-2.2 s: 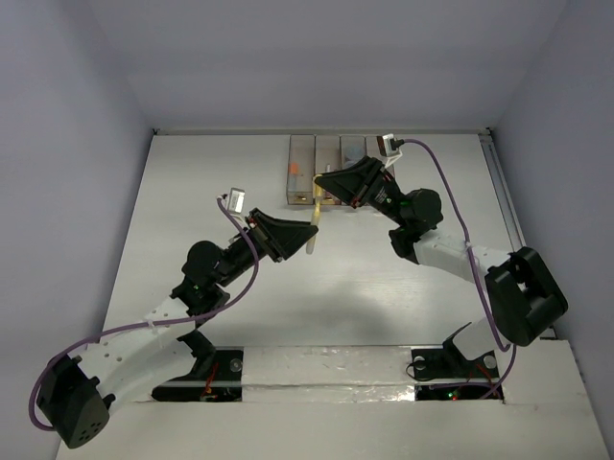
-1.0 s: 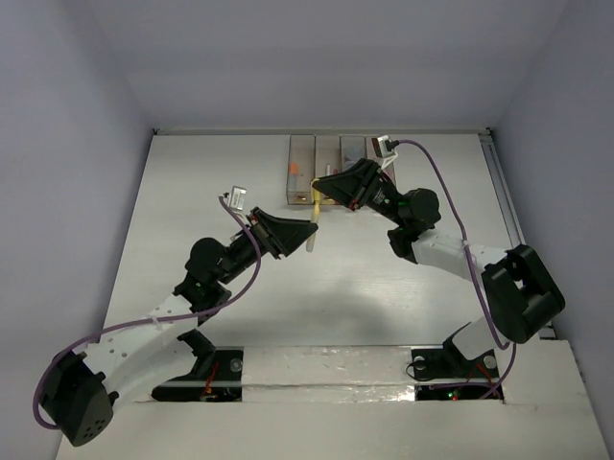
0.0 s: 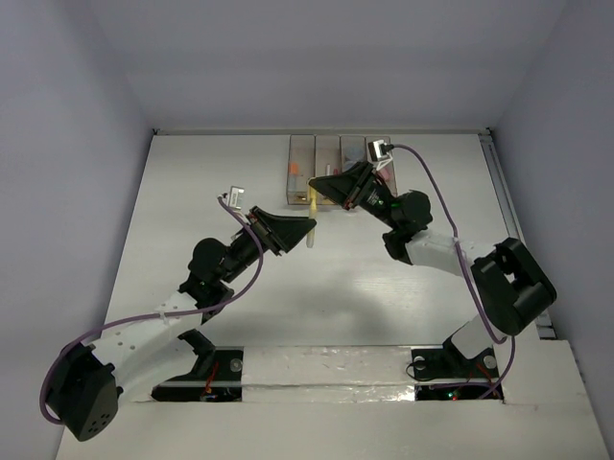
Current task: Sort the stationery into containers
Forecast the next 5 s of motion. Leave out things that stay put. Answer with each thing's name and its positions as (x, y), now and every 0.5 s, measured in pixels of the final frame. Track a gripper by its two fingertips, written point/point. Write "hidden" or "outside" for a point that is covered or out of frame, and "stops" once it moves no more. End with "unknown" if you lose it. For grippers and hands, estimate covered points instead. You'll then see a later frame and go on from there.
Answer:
yellow highlighter: (312, 213) (312, 213) (313, 214) (314, 215) (314, 214) (314, 213) (312, 208) (299, 243) (295, 260) (300, 247) (306, 235)
robot's left gripper: (312, 217)/(314, 218) (311, 217)/(313, 219) (311, 215)/(313, 217) (312, 214)/(314, 215) (309, 215)/(311, 217) (312, 211)/(314, 213) (310, 204)/(312, 206) (298, 180)/(299, 181) (286, 162)/(287, 162) (271, 216)/(282, 220) (286, 245)/(297, 251)
robot's right gripper: (309, 183)/(307, 182) (311, 184)/(309, 184) (312, 188)/(311, 187) (311, 190)/(309, 190) (310, 193)/(308, 192) (313, 191)/(312, 189) (314, 187)/(313, 184) (306, 213)/(305, 209) (293, 239)/(293, 236) (305, 219)/(305, 216) (304, 211)/(304, 209)

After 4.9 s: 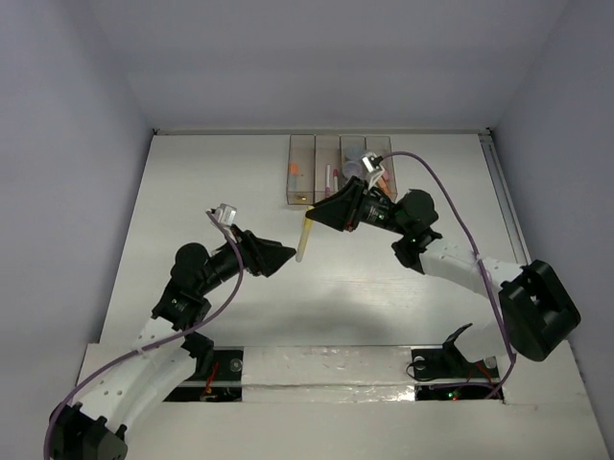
yellow highlighter: (305, 234) (304, 234) (302, 233) (302, 233) (302, 233) (303, 235) (303, 237) (301, 235) (290, 197) (282, 158) (278, 138)
robot's left gripper: (281, 242)/(293, 248) (289, 241)/(298, 249) (301, 246)/(307, 251) (305, 245)/(307, 247) (308, 243)/(311, 245) (303, 249)/(305, 251) (304, 252)/(306, 253) (297, 246)/(299, 248) (289, 214)/(291, 216) (282, 163)/(286, 162) (280, 149)/(285, 147)
robot's right gripper: (306, 210)/(306, 207) (303, 211)/(303, 209) (301, 210)/(300, 208) (298, 210)/(298, 208) (301, 211)/(302, 208) (304, 221)/(305, 218) (305, 225)/(305, 220) (308, 225)/(309, 221) (302, 258)/(304, 242) (331, 267)/(343, 253) (342, 268)/(357, 257)

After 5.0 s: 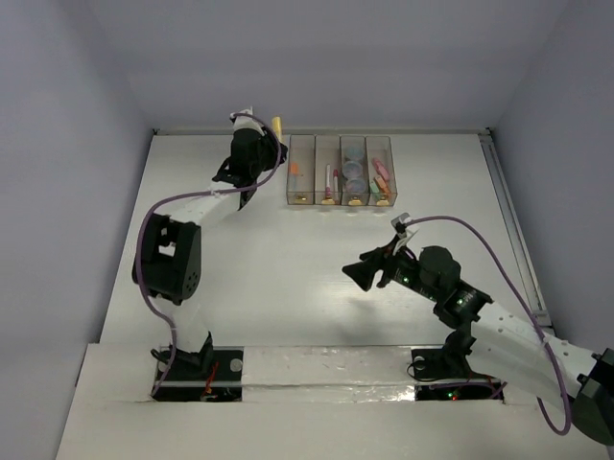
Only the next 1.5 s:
yellow highlighter: (278, 138) (290, 151) (303, 161) (308, 171)
robot's left gripper: (280, 149)/(285, 147) (292, 162)/(297, 161) (298, 168)/(307, 166) (293, 159)/(315, 154)

